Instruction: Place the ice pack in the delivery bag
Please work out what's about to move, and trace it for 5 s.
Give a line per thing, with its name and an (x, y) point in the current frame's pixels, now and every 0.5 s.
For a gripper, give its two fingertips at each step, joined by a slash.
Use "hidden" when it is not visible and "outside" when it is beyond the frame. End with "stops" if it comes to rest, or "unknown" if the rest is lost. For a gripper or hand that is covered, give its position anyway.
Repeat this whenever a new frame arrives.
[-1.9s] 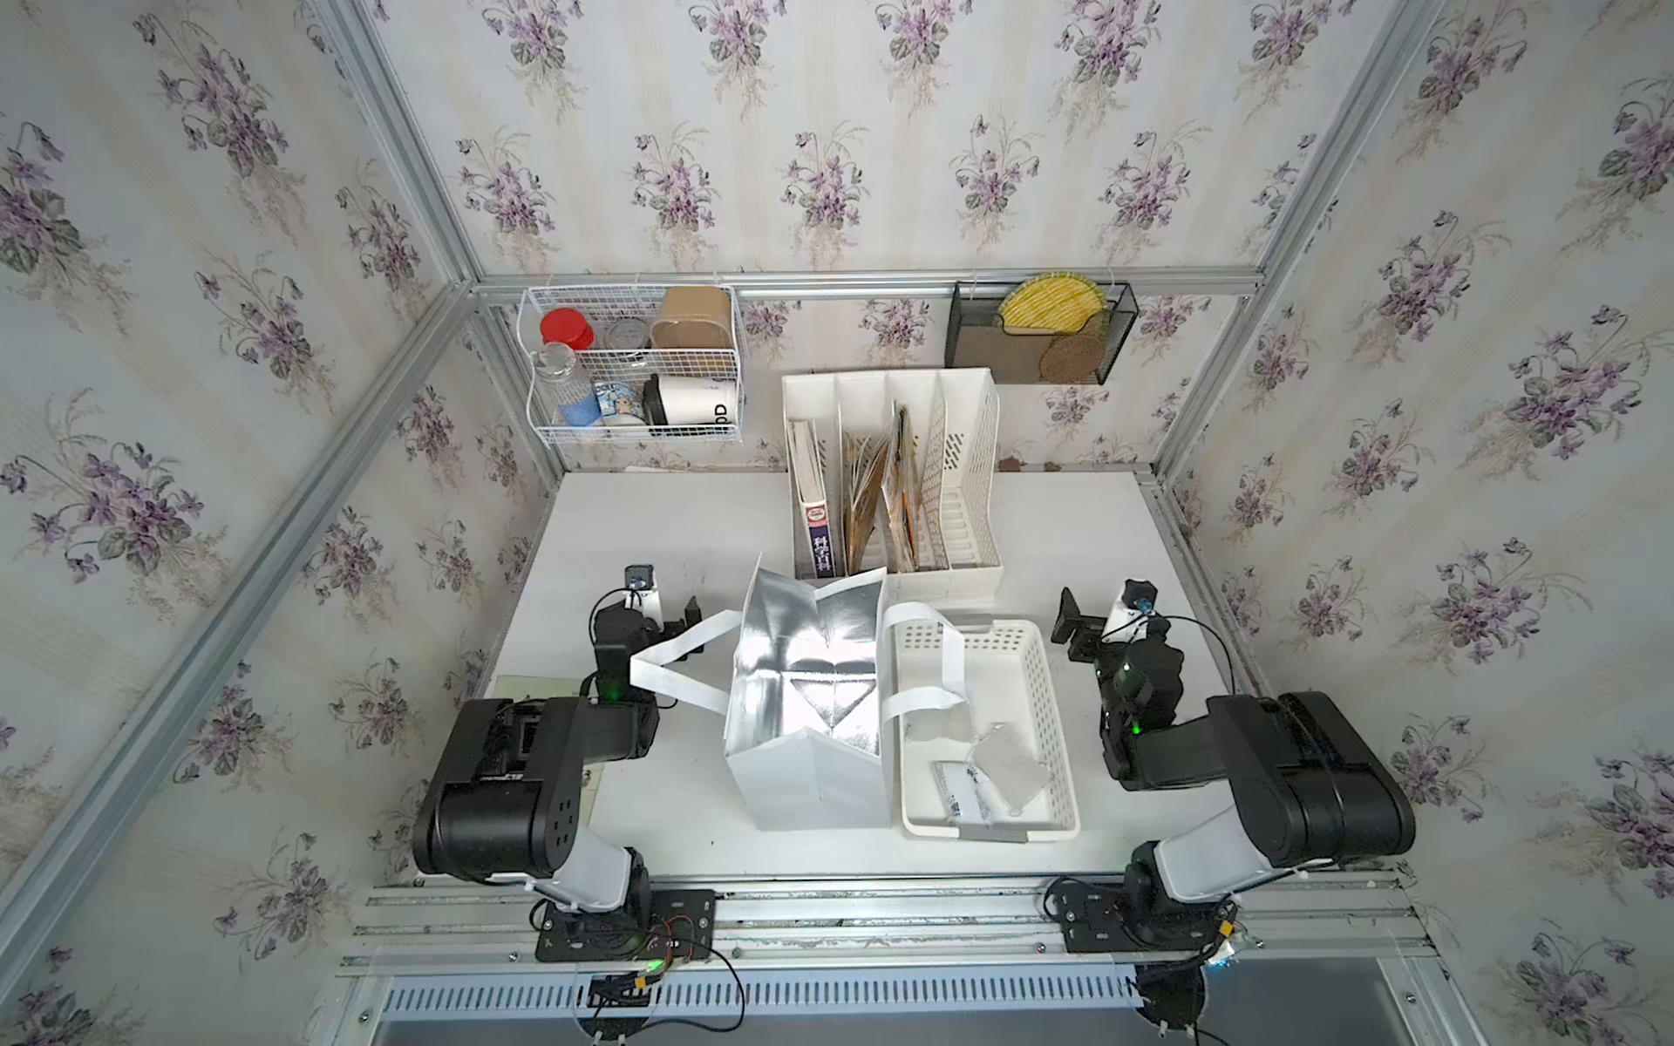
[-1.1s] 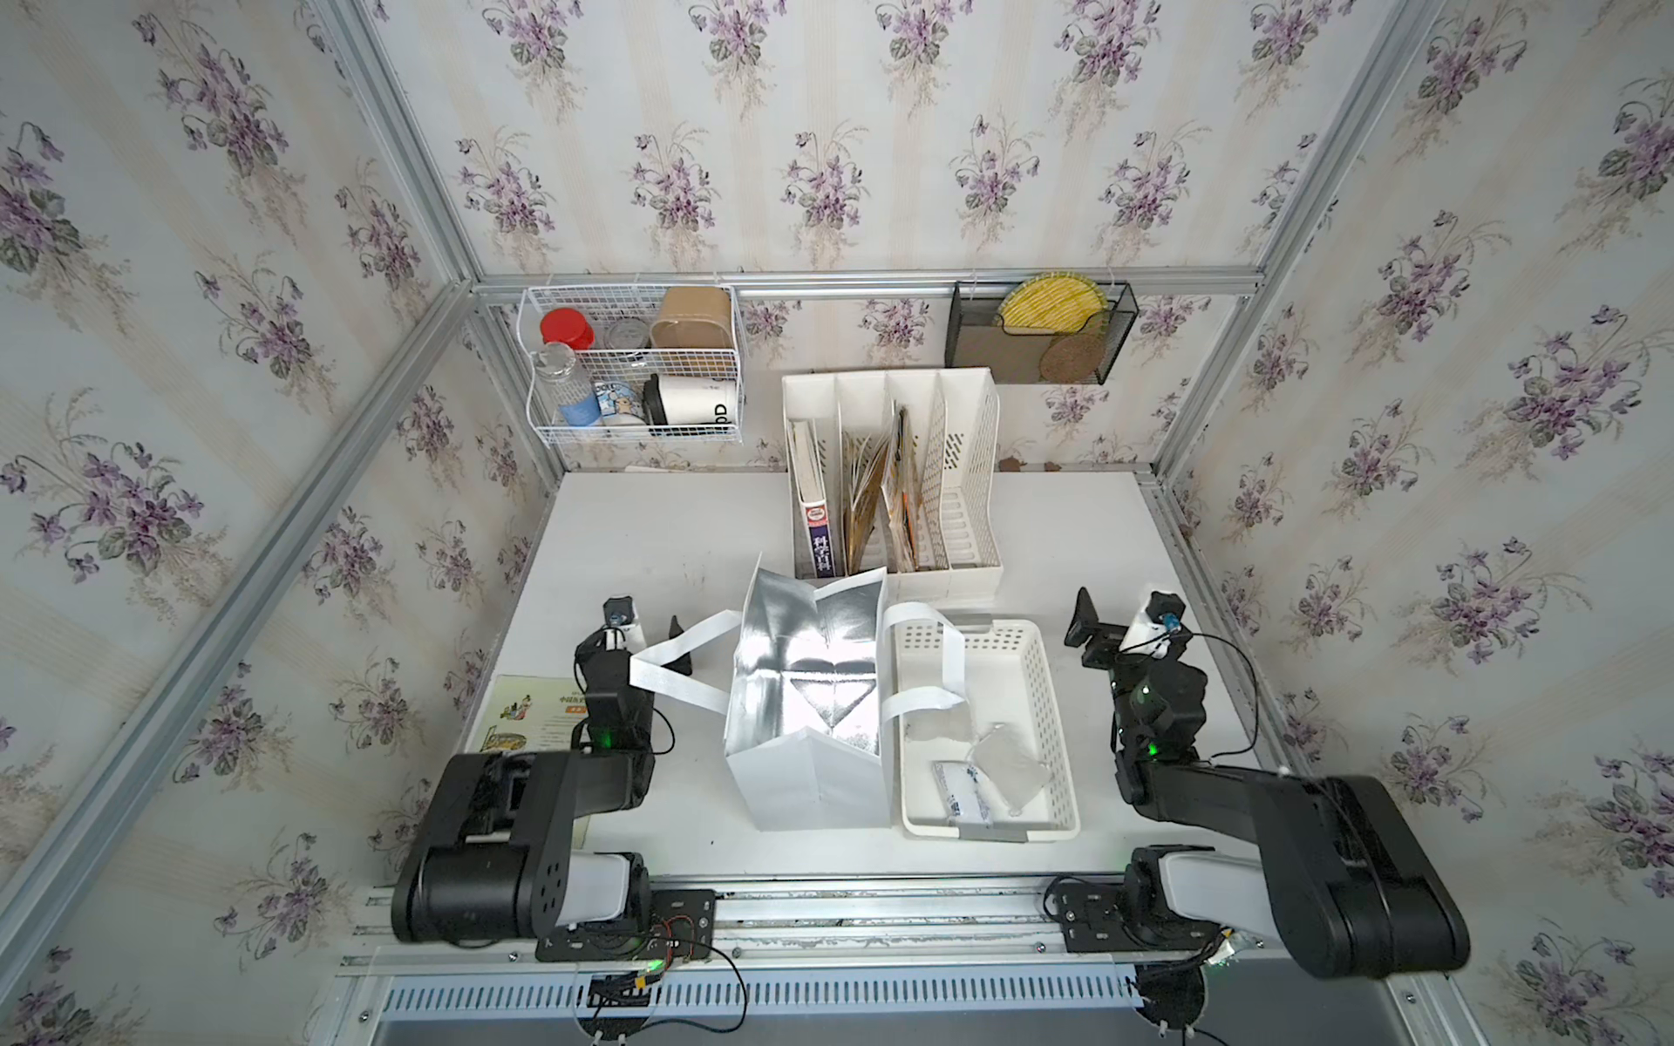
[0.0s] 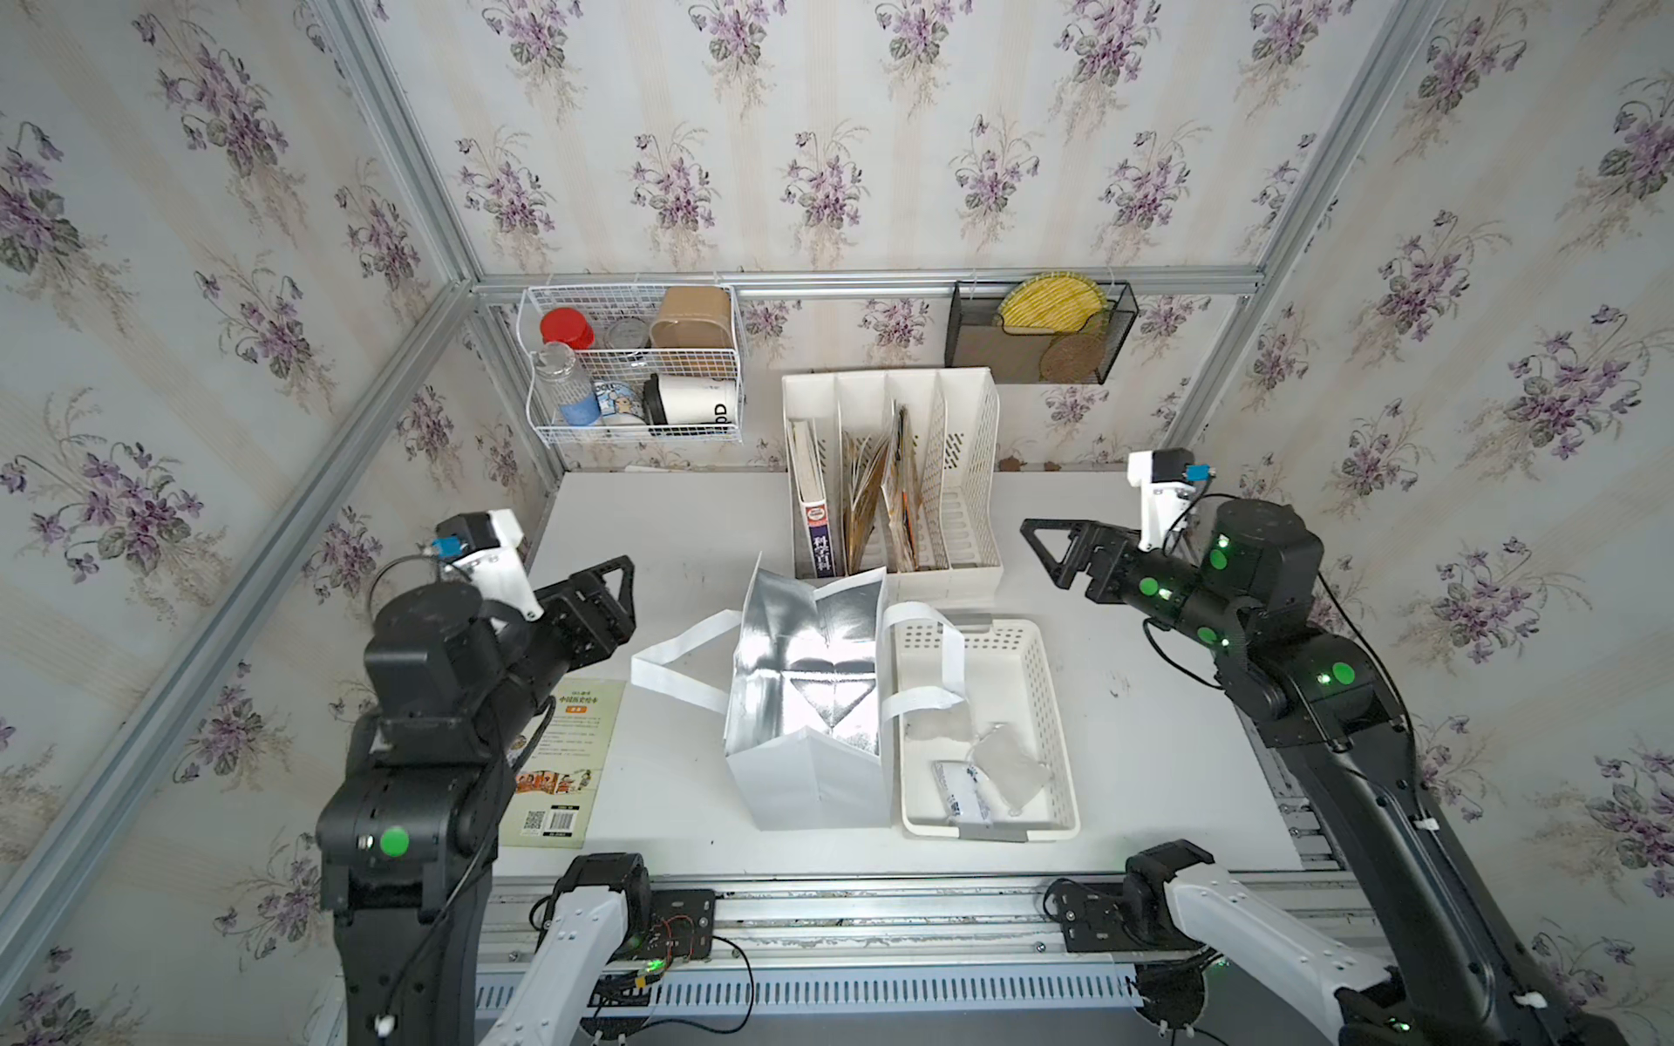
white insulated delivery bag: (808, 698) (808, 698) (808, 698) (789, 684) (755, 686) (753, 672) (758, 683) (745, 683) stops
robot's left gripper: (574, 584)/(627, 563) (693, 619)/(752, 625) (706, 633)/(752, 637) (721, 628)/(723, 628) (705, 618)/(706, 619) (718, 601)/(720, 601) (711, 603)/(712, 603) stops
robot's right gripper: (1025, 524)/(1070, 532) (845, 617)/(903, 600) (851, 648)/(903, 636) (850, 644)/(856, 643) (841, 654)/(850, 654) (852, 635)/(901, 634) (960, 680)/(1019, 680) (969, 740)/(1019, 738) (987, 740)/(1024, 739) (984, 751)/(1031, 754) (975, 716)/(1014, 727)

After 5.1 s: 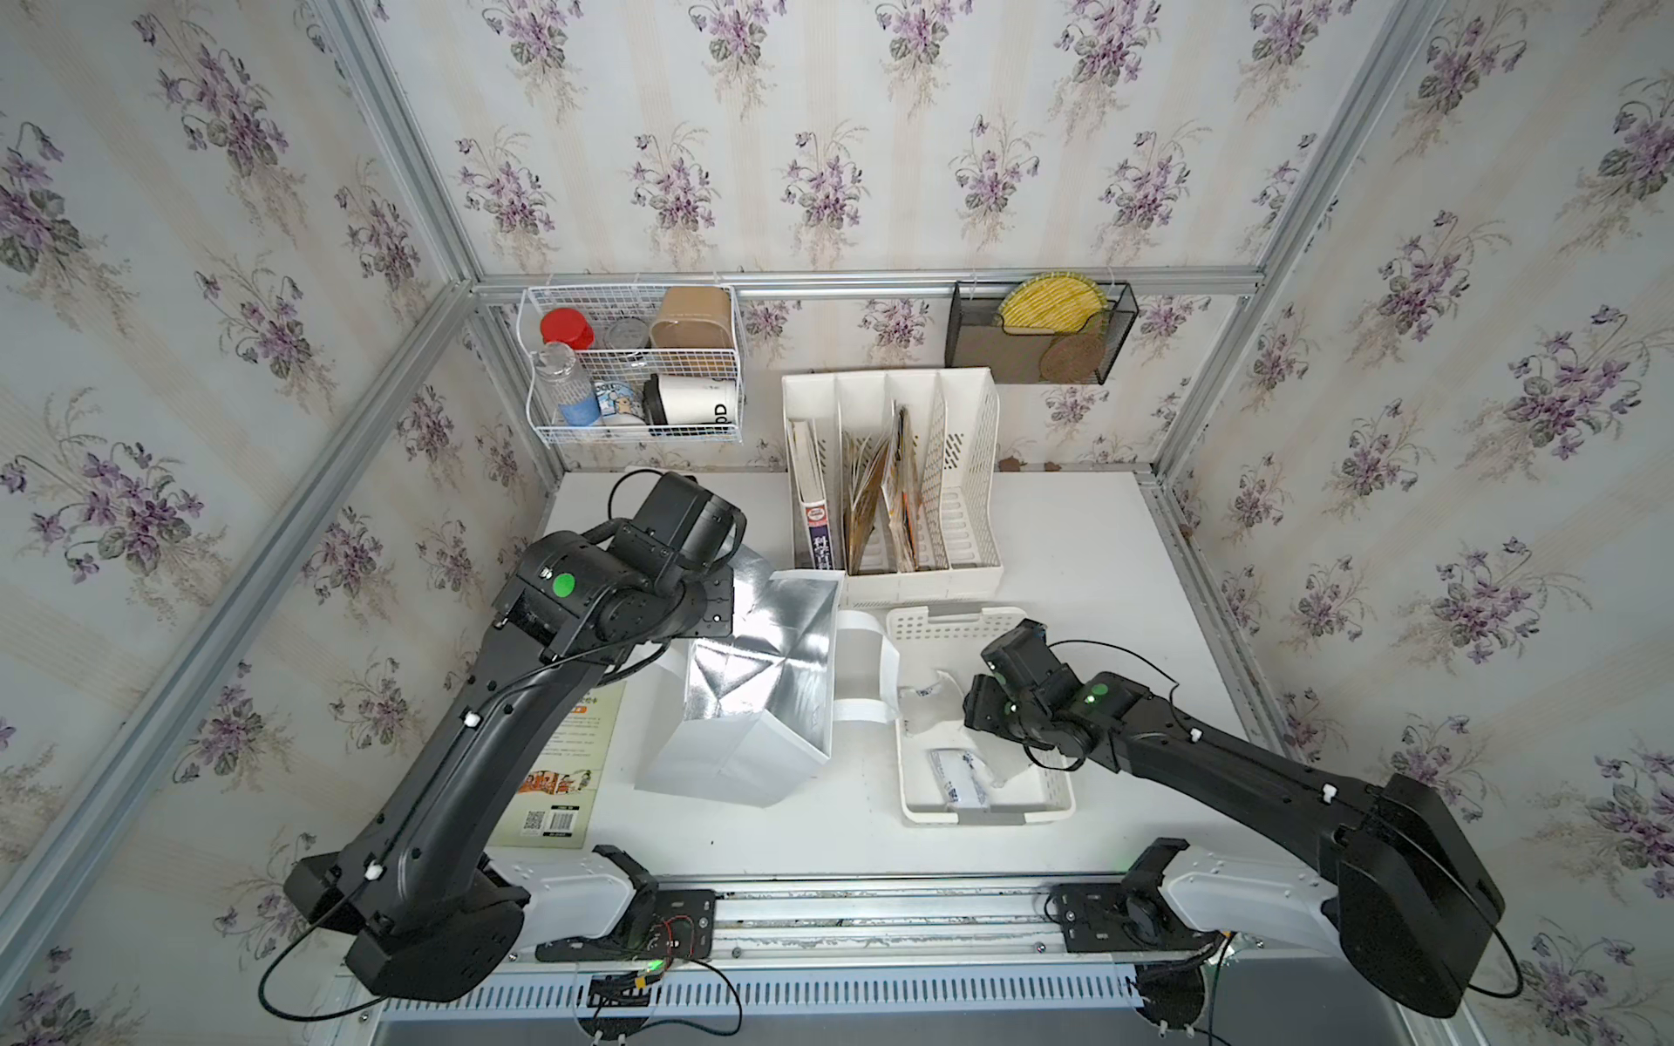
translucent ice pack: (1002, 751) (1002, 751) (1000, 751) (997, 753) (997, 704) (973, 617) (849, 621) (792, 641) (769, 667) (740, 696) (735, 694)
robot's right gripper: (967, 704)/(1009, 716) (989, 734)/(1037, 739) (974, 746)/(1025, 749) (981, 733)/(1002, 735) (976, 694)/(997, 697) (958, 608)/(973, 610) (838, 622)/(854, 618) (784, 652)/(802, 645) (762, 669)/(781, 662) (746, 655)/(796, 636) (926, 628)/(983, 634)

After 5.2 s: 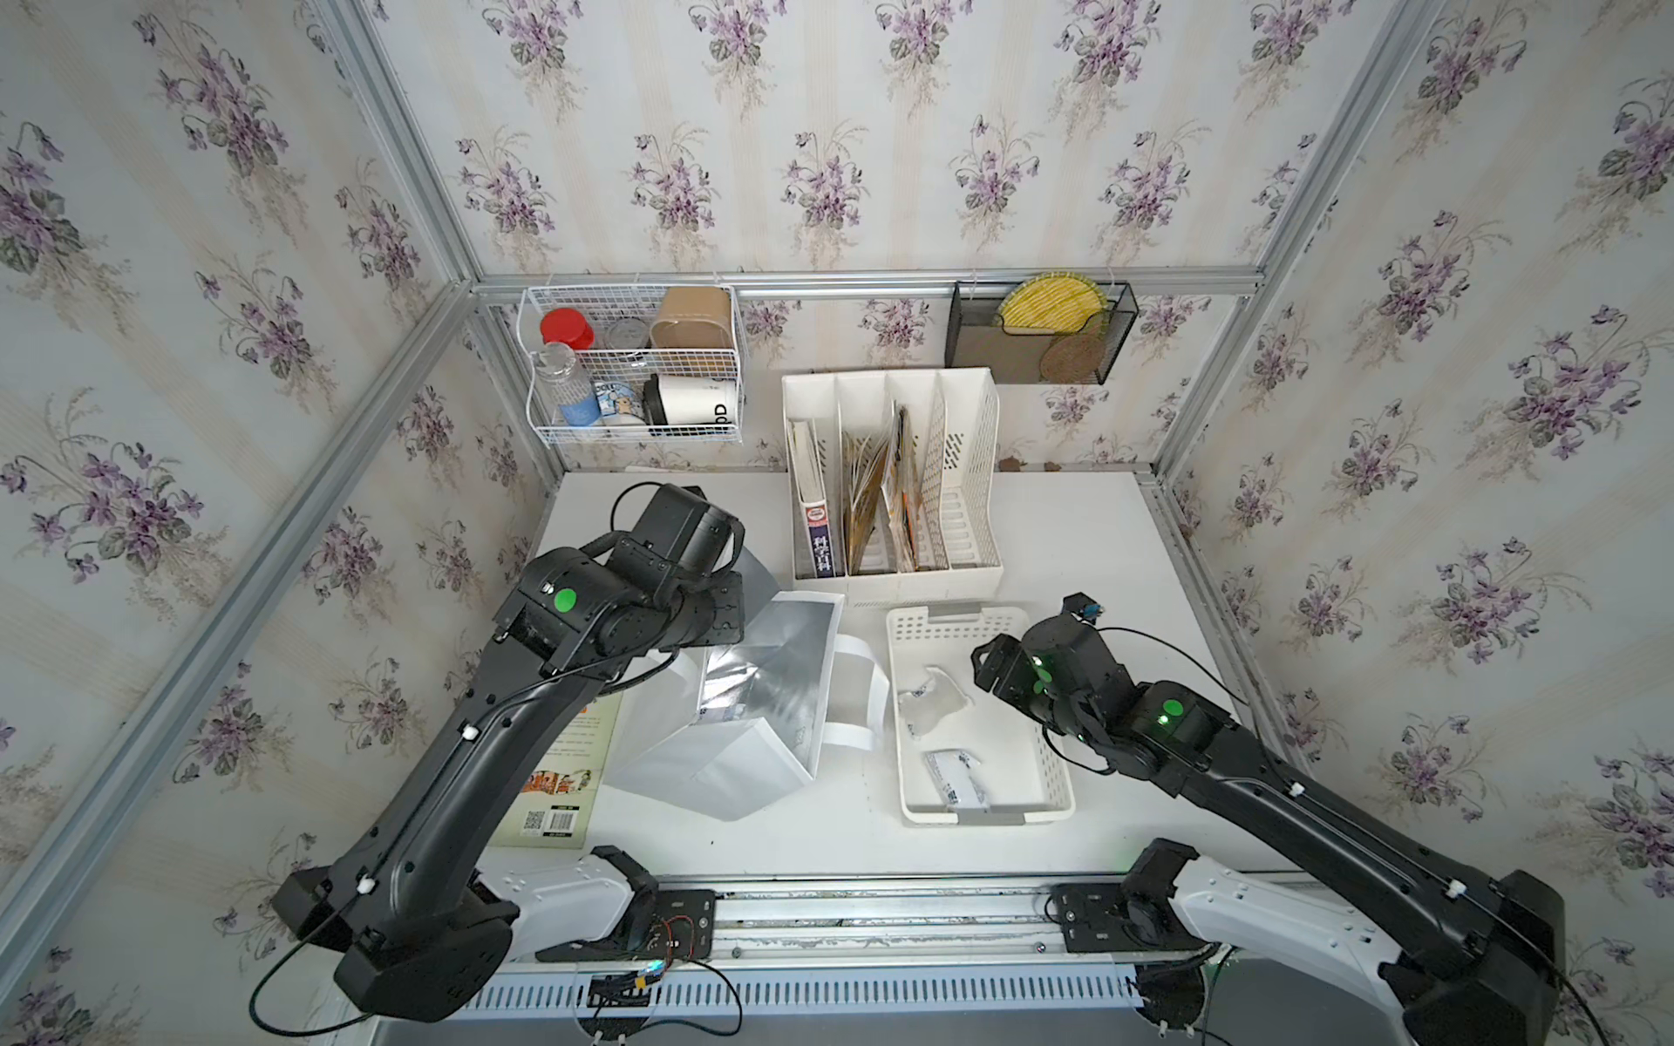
clear ice pack with blue print: (931, 698) (931, 700) (931, 703) (933, 705) (958, 672) (907, 634) (789, 649) (756, 668) (749, 677) (743, 685) (739, 689)
robot's right gripper: (974, 654)/(1022, 682) (928, 671)/(968, 713) (915, 694)/(943, 726) (912, 688)/(928, 709) (966, 676)/(977, 690) (921, 618)/(930, 620) (774, 650)/(791, 645) (732, 665)/(779, 648) (864, 640)/(926, 626) (944, 778)/(1006, 767) (928, 788)/(985, 775)

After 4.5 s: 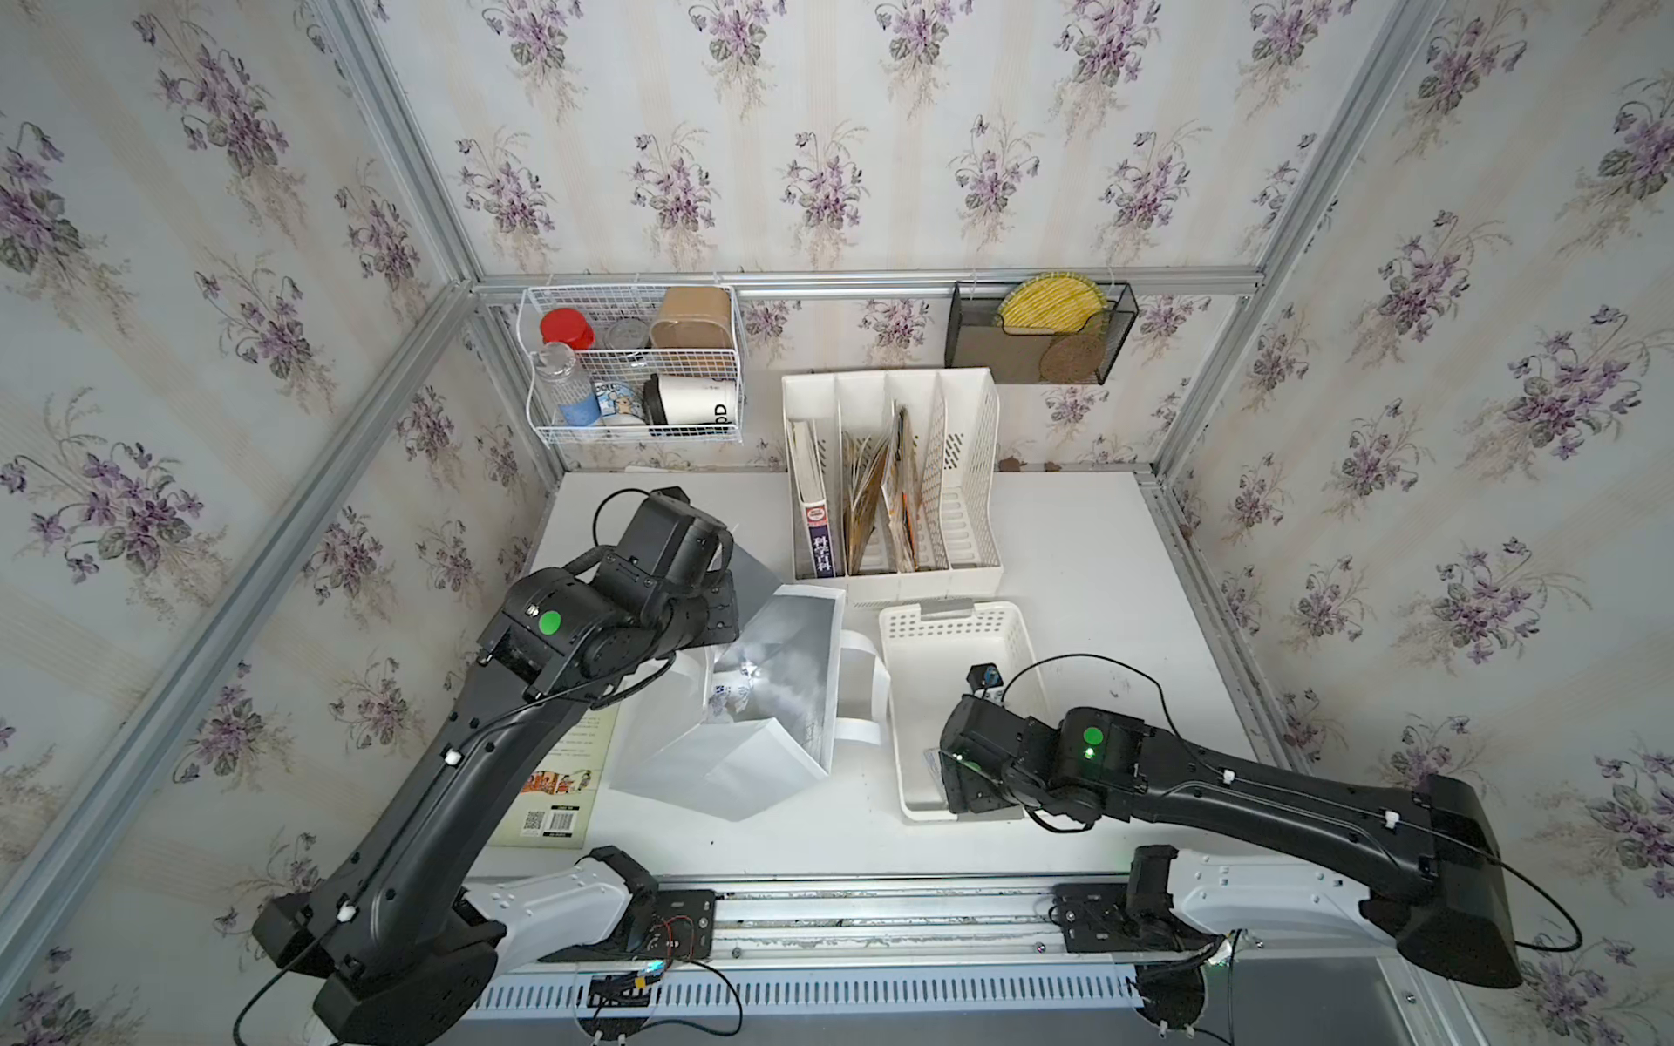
white insulated delivery bag: (738, 696) (736, 697) (735, 698) (737, 698) (745, 696) (759, 696) (770, 696) (775, 699) (781, 701) (792, 710) (820, 740)
white plastic basket: (970, 709) (967, 714) (965, 717) (965, 717) (965, 717) (965, 717) (968, 714) (985, 702) (1002, 690) (1020, 680) (1041, 683)
clear ice pack with blue print: (743, 685) (740, 688) (738, 690) (739, 691) (746, 696) (750, 707) (756, 712) (758, 713) (760, 715) (765, 726) (782, 764)
white ice pack with blue print: (955, 774) hidden hidden hidden (849, 640) (767, 669) (762, 709) (763, 710) (765, 711) (773, 717) (802, 745)
robot's left gripper: (712, 604)/(713, 604) (710, 608)/(712, 608) (708, 612)/(710, 612) (717, 615)/(719, 615) (735, 620)/(737, 620) (739, 618)/(741, 618) (730, 616)/(731, 616) (728, 615)/(729, 615) (727, 623)/(729, 623) (748, 629)/(749, 629) (760, 637)/(761, 637)
robot's right gripper: (945, 775)/(1008, 764) (927, 788)/(983, 775) (942, 790)/(973, 784) (943, 703)/(972, 702) (819, 648)/(845, 640) (743, 677)/(790, 656) (910, 603)/(948, 600) (976, 650)/(978, 650) (1015, 627)/(1017, 628) (1022, 604)/(1024, 605) (987, 545)/(1024, 547)

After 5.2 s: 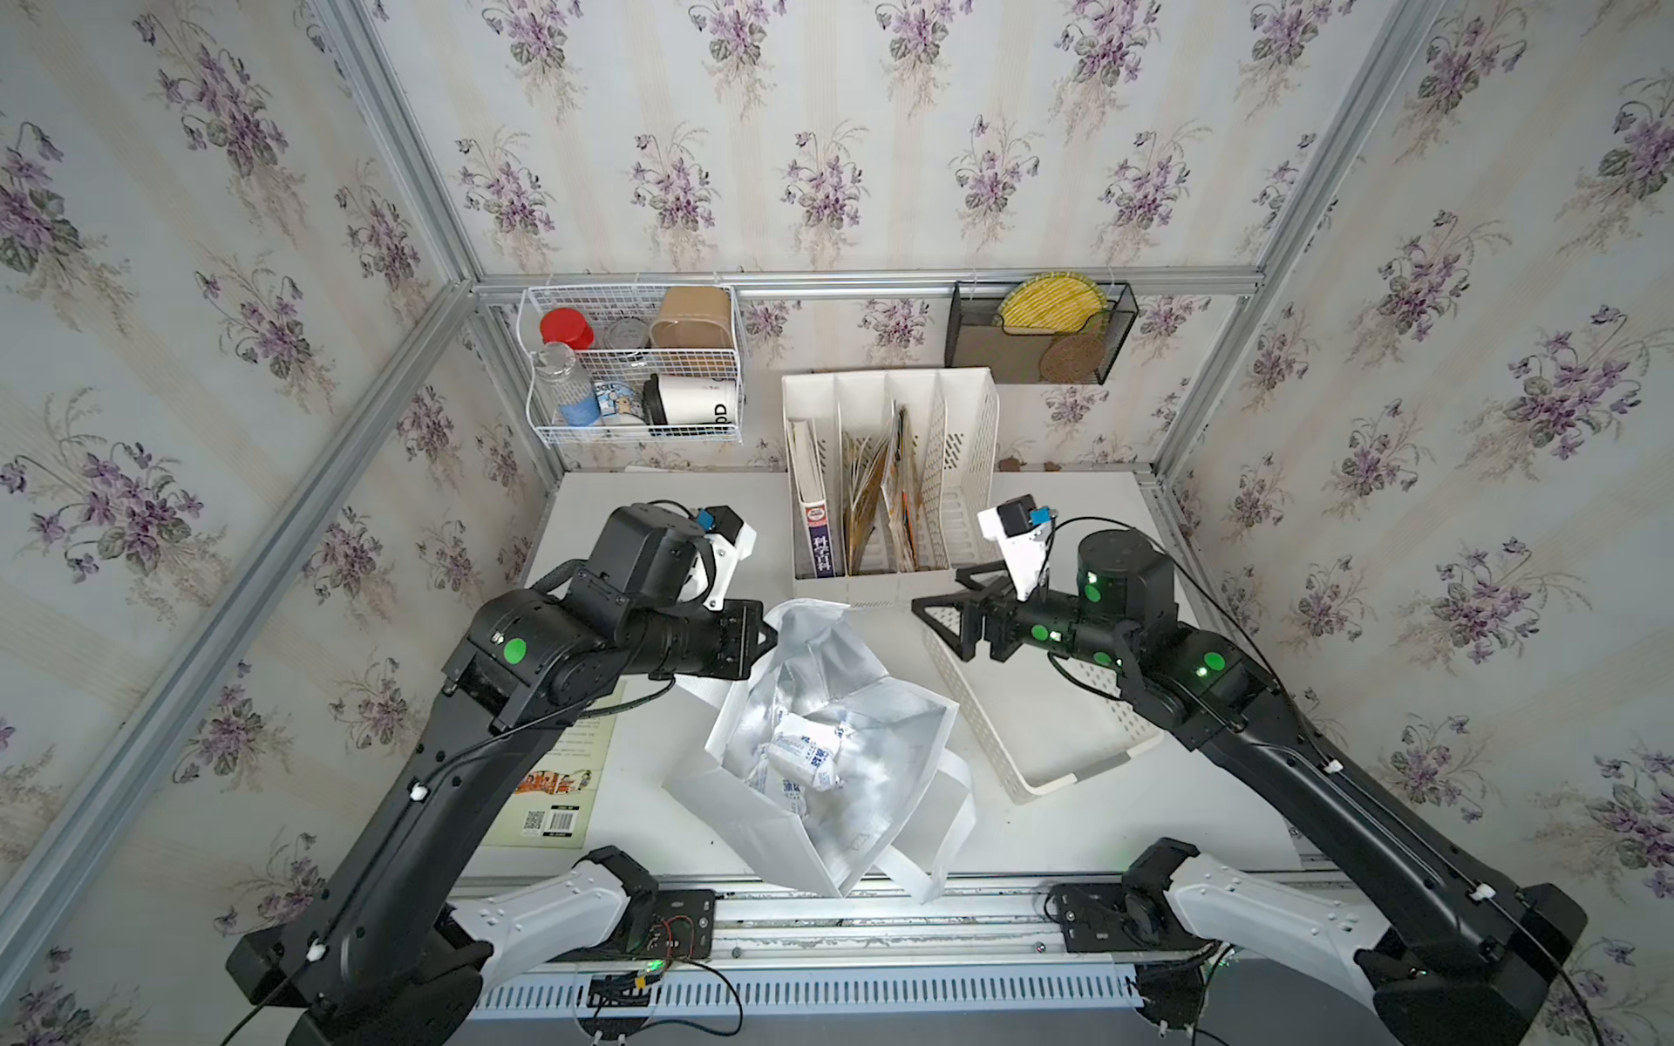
white insulated delivery bag: (821, 745) (821, 732) (813, 711) (800, 703) (819, 688) (826, 681) (822, 671) (844, 663) stops
clear ice pack with blue print: (782, 766) (790, 745) (798, 737) (785, 751) (779, 722) (779, 713) (777, 700) hidden hidden hidden hidden
white ice pack with blue print: (806, 751) (813, 724) (819, 719) (816, 732) (800, 714) (798, 707) (793, 695) (802, 691) (816, 687) stops
robot's left gripper: (773, 638)/(774, 638) (792, 621)/(793, 621) (775, 605)/(777, 606) (774, 585)/(776, 586) (755, 565)/(809, 577) (711, 612)/(765, 623) (687, 624)/(744, 638) (702, 579)/(756, 588) (736, 567)/(783, 575) stops
robot's right gripper: (917, 601)/(959, 574) (862, 687)/(906, 641) (891, 652)/(897, 648) (887, 681)/(890, 680) (911, 654)/(915, 655) (917, 643)/(921, 643) (913, 644)/(916, 645) (934, 647)/(937, 647) (937, 609)/(964, 613) (936, 569)/(1000, 550) (931, 538)/(958, 518)

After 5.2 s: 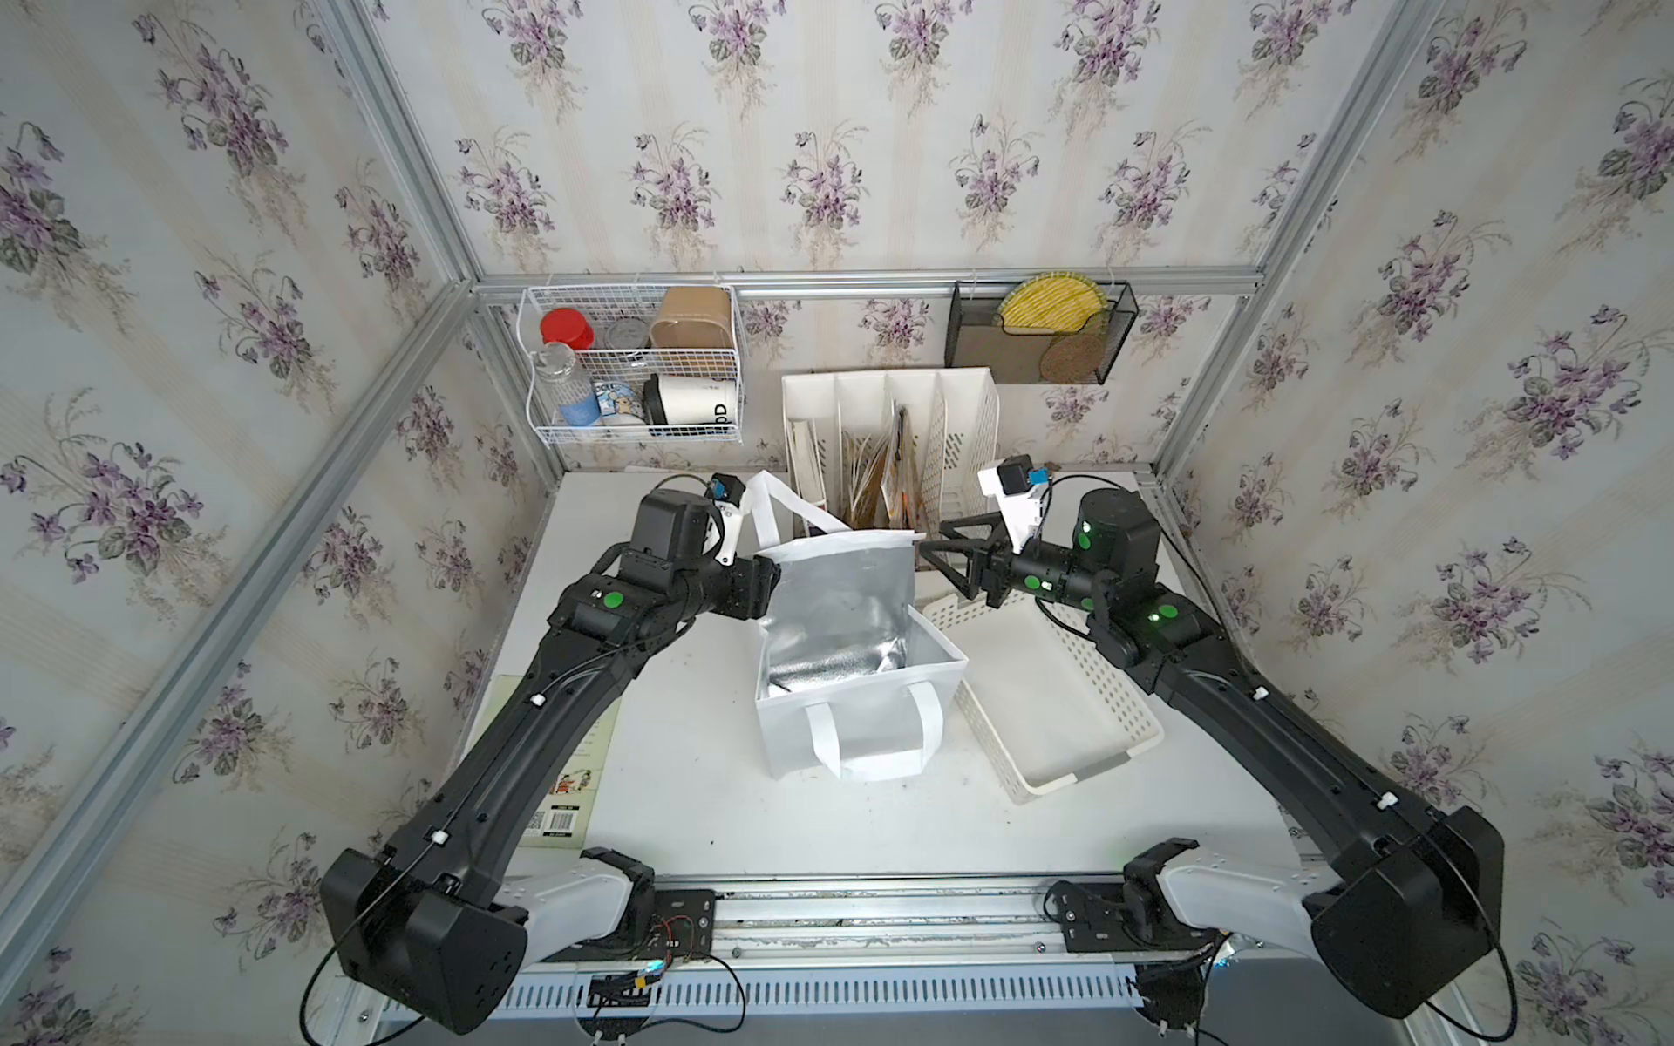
robot's right gripper: (921, 547)/(941, 528) (916, 552)/(928, 539) (912, 544)/(926, 531) (913, 542)/(922, 533) (917, 540)/(920, 537) (915, 546)/(923, 538) (918, 541)/(919, 541) (928, 527)/(929, 527) (925, 523)/(926, 523) (920, 506)/(922, 506) (922, 561)/(948, 549)

